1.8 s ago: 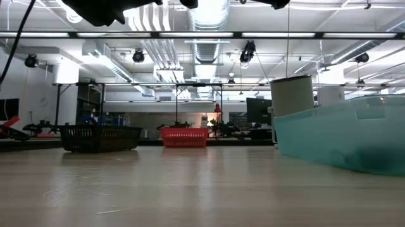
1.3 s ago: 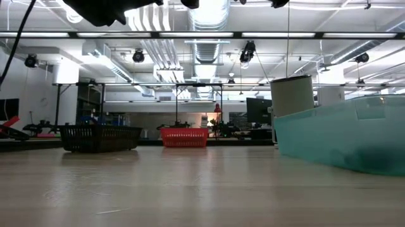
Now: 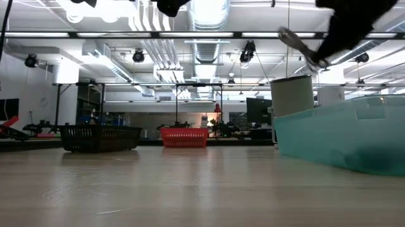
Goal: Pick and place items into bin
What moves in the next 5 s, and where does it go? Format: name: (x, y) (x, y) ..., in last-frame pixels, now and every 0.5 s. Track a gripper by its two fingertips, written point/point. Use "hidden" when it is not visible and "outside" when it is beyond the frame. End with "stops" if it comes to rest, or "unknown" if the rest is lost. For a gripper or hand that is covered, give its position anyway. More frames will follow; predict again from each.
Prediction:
bundled white cable: (304, 49) (336, 86) (337, 108) (332, 117) hidden hidden hidden hidden hidden hidden hidden
robot's left gripper: outside outside (205, 1)/outside (202, 11)/(203, 3) (200, 18)/(202, 11) (196, 28)/(199, 21) (168, 36)/(169, 31) (137, 42)/(136, 38) (127, 47)/(127, 47) (120, 63)/(120, 63) (106, 61)/(106, 61)
robot's right gripper: (307, 59)/(307, 60) (353, 94)/(353, 94) (361, 116)/(361, 116) (350, 122)/(350, 122) (349, 122)/(343, 118) (283, 71)/(281, 71) (276, 44)/(276, 44) (298, 62)/(298, 62) (303, 59)/(303, 59) (304, 69)/(304, 69) (319, 61)/(319, 61)

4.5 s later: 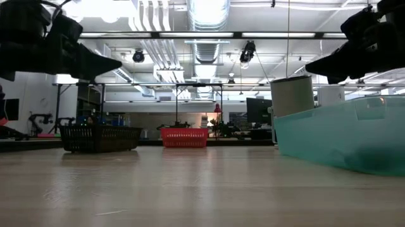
robot's left gripper: (120, 63)/(120, 63) (106, 61)/(106, 61) (103, 66)/(103, 66) stops
robot's right gripper: (304, 69)/(304, 69) (319, 61)/(319, 61) (328, 51)/(328, 51) (328, 54)/(328, 54) stops

